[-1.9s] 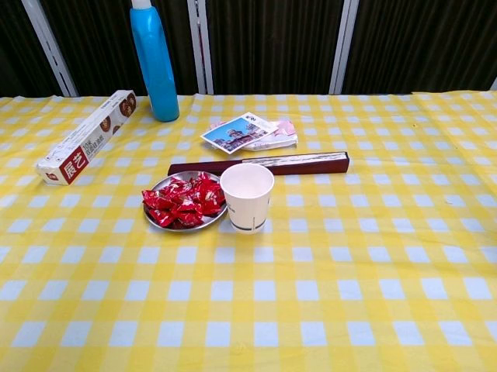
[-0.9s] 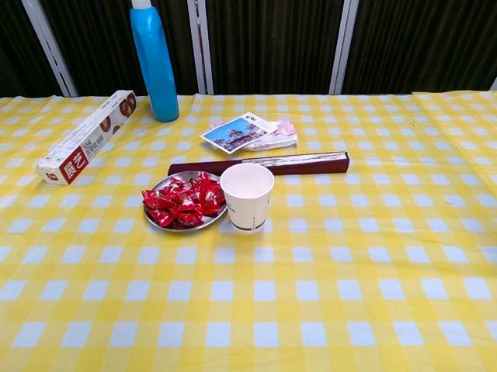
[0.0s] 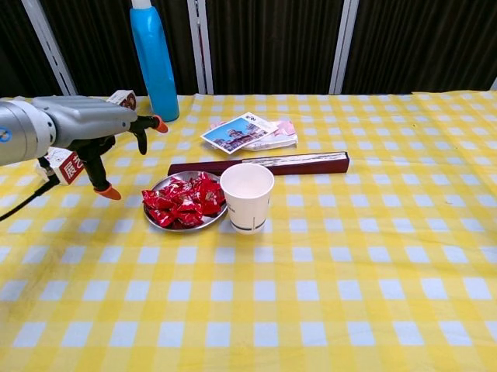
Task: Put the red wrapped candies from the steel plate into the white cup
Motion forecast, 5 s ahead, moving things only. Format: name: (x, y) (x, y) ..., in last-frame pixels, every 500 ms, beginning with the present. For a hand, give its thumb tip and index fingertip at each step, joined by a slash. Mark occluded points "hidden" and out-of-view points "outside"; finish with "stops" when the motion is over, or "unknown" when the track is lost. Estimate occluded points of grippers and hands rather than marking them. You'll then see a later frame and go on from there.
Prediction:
red wrapped candy: (199, 187) (199, 187) (199, 187) (199, 190) (191, 191) (187, 182) (183, 155) (221, 147) (240, 153) (249, 164) (246, 198)
red wrapped candy: (175, 191) (175, 191) (175, 191) (175, 191) (173, 191) (172, 179) (166, 148) (204, 137) (230, 147) (241, 155) hidden
red wrapped candy: (161, 215) (161, 215) (162, 216) (158, 212) (148, 212) stops
red wrapped candy: (187, 205) (187, 205) (187, 205) (189, 206) (197, 208) stops
left robot hand: (120, 198)/(166, 130) (144, 217)/(191, 153) (161, 221)/(203, 164) (170, 224)/(201, 181) (176, 206)/(191, 184) (176, 193)/(187, 175) (172, 163)/(181, 147) (209, 155)/(221, 138) (235, 165)/(245, 150) (244, 171)/(256, 155) (225, 170)/(244, 144)

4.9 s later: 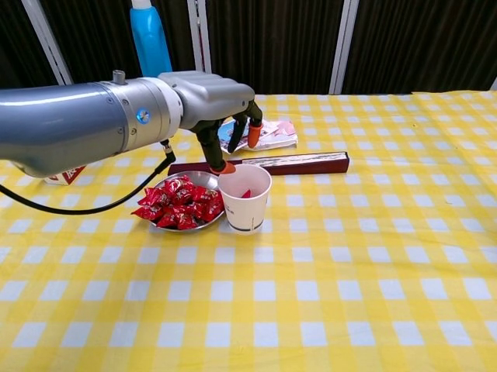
red wrapped candy: (148, 212) (148, 212) (148, 212) (149, 212) (128, 219) (110, 219) stops
red wrapped candy: (153, 197) (153, 197) (153, 197) (154, 197) (160, 195) (161, 191) (163, 162) (192, 131) (234, 152) (246, 170) (241, 186)
left robot hand: (235, 169)/(252, 146) (186, 174)/(216, 132) (133, 210)/(162, 174) (144, 221)/(171, 189) (159, 214)/(172, 193) (164, 207)/(170, 192) (166, 178)/(172, 164) (196, 148)/(202, 133) (235, 168)/(241, 154) (247, 188)/(255, 168) (227, 172)/(242, 147)

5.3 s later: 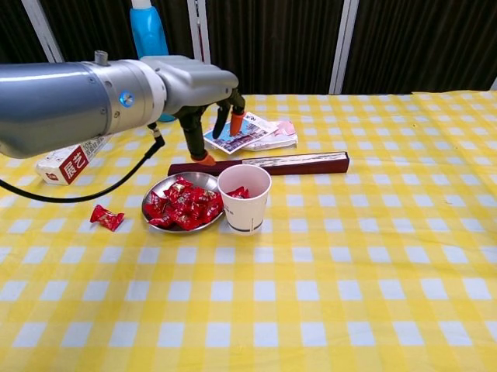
red wrapped candy: (211, 210) (211, 210) (211, 210) (212, 210) (213, 213) (212, 222) (214, 231) stops
red wrapped candy: (187, 220) (187, 220) (187, 220) (190, 221) (191, 221) (187, 210) (181, 176) (187, 142) (223, 153) (238, 176) (238, 190)
red wrapped candy: (197, 210) (197, 210) (197, 210) (197, 210) (195, 209) (192, 202) (190, 176) (199, 143) (235, 154) (252, 177) (255, 189)
red wrapped candy: (204, 198) (204, 198) (204, 198) (205, 199) (202, 206) (197, 203) (197, 192) (209, 211) stops
left robot hand: (214, 163)/(234, 135) (175, 207)/(203, 173) (179, 221)/(206, 187) (182, 224)/(207, 191) (184, 225)/(205, 198) (181, 215)/(195, 195) (179, 190)/(191, 170) (188, 154)/(199, 136) (223, 166)/(235, 147) (239, 181)/(252, 163) (238, 179)/(253, 156)

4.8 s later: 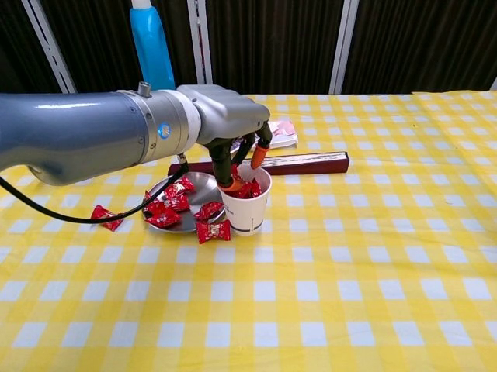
red wrapped candy: (107, 218) (107, 218) (107, 218) (107, 218) (107, 218) (108, 218) (109, 220) (123, 162) (203, 145) (227, 169) (241, 184)
left robot hand: (241, 186)/(254, 167) (232, 167)/(252, 139) (173, 188)/(198, 157) (135, 197)/(158, 171) (95, 212)/(115, 188) (96, 223)/(113, 203) (106, 226)/(113, 215) (122, 168)/(129, 157) (202, 151)/(208, 139) (220, 168)/(232, 146) (210, 176)/(229, 149)

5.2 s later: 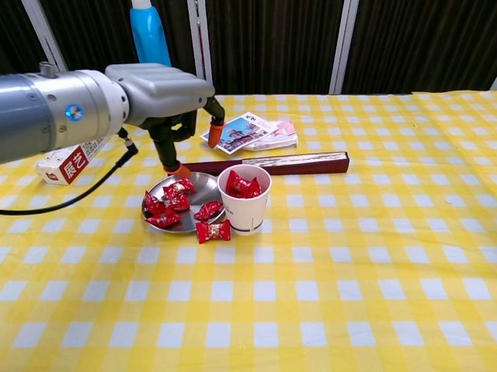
red wrapped candy: (214, 231) (214, 231) (214, 231) (216, 235) (213, 247) (212, 257) stops
left robot hand: (189, 174)/(212, 147) (163, 191)/(189, 194) (180, 221)/(209, 221) (193, 226)/(219, 227) (191, 234)/(215, 237) (184, 241)/(205, 233) (175, 245)/(192, 220) (172, 253)/(188, 229) (191, 260)/(205, 237) (205, 263)/(217, 241) (207, 262)/(217, 247)

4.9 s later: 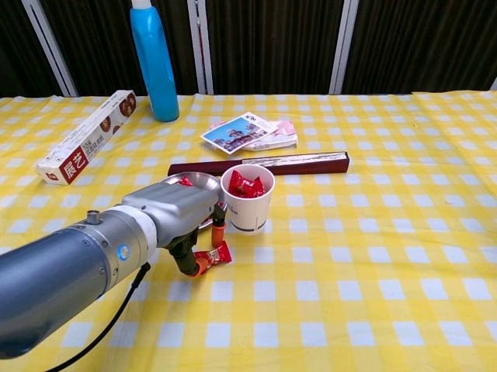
red wrapped candy: (212, 257) (214, 257) (214, 254) (195, 228) (202, 160) (227, 153) (245, 166) (252, 174) stops
left robot hand: (207, 263)/(217, 246) (209, 261)/(218, 248) (210, 252)/(219, 248) (190, 222)/(199, 221) (196, 153)/(206, 153) (222, 147)/(230, 147) (240, 162)/(247, 159) (231, 172)/(240, 151) (170, 173)/(183, 149) (170, 207)/(184, 186) (195, 214)/(207, 194)

